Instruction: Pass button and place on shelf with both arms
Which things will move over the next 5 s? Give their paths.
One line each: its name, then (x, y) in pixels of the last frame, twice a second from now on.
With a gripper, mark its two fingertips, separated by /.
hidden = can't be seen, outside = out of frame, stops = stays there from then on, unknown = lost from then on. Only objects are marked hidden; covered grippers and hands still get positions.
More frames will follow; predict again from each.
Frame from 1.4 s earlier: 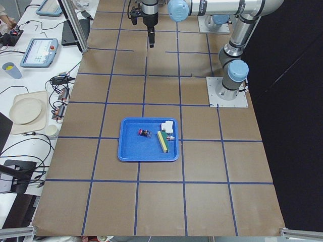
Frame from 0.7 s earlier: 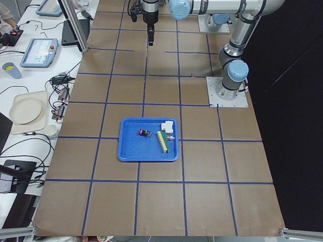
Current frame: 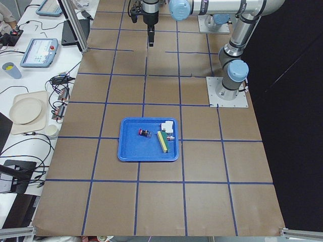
red push button: (145, 133) (145, 133) (145, 133) (145, 133) (145, 133) (145, 133) (145, 133) (145, 133) (145, 132) (144, 131) (143, 106)
robot's left gripper: (151, 47)/(151, 36) (151, 55)/(151, 44) (149, 82)/(151, 70) (144, 110)/(149, 98) (141, 129)/(147, 117) (142, 139)/(148, 127) (147, 140)/(153, 128) (149, 140)/(154, 129) (150, 139)/(153, 130) (151, 137)/(153, 132) (148, 115)/(151, 111)

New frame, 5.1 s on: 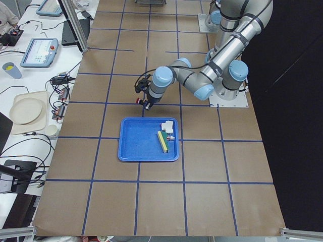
robot's left gripper: (148, 109)/(151, 105) (153, 73)/(157, 70) (162, 45)/(167, 43) (165, 34)/(169, 34) (165, 31)/(170, 30) (164, 29)/(169, 29) (164, 28)/(169, 28) (165, 28)/(170, 28) stops
robot's right gripper: outside outside outside outside outside outside/(167, 1) (157, 2)/(169, 4) (156, 6)/(168, 8) (159, 10)/(172, 12) (161, 14)/(174, 15) (161, 14)/(173, 15)

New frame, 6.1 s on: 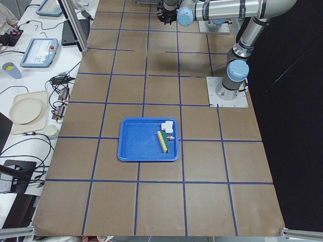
robot's left gripper: (165, 25)/(170, 25) (165, 25)/(170, 25) (165, 25)/(170, 25) (163, 24)/(171, 24) (161, 24)/(172, 23) (156, 29)/(169, 27) (148, 43)/(159, 37) (142, 44)/(149, 34) (144, 45)/(147, 34) (155, 46)/(155, 35) (158, 44)/(159, 34)
robot's right gripper: (163, 17)/(175, 17) (163, 17)/(175, 17) (165, 18)/(172, 18) (165, 16)/(170, 16) (163, 14)/(168, 14) (160, 10)/(166, 10) outside outside outside outside outside

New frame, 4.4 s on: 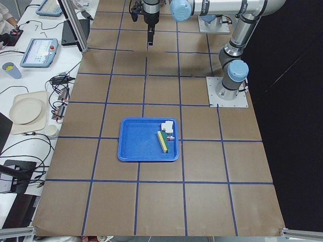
robot's left gripper: (151, 46)/(152, 35) (159, 44)/(160, 34) (157, 43)/(158, 33) (158, 42)/(159, 32) (162, 42)/(163, 31) (159, 41)/(160, 31) (160, 44)/(159, 33) (156, 43)/(155, 33) (152, 42)/(151, 32) (149, 40)/(148, 30) (149, 36)/(149, 26)

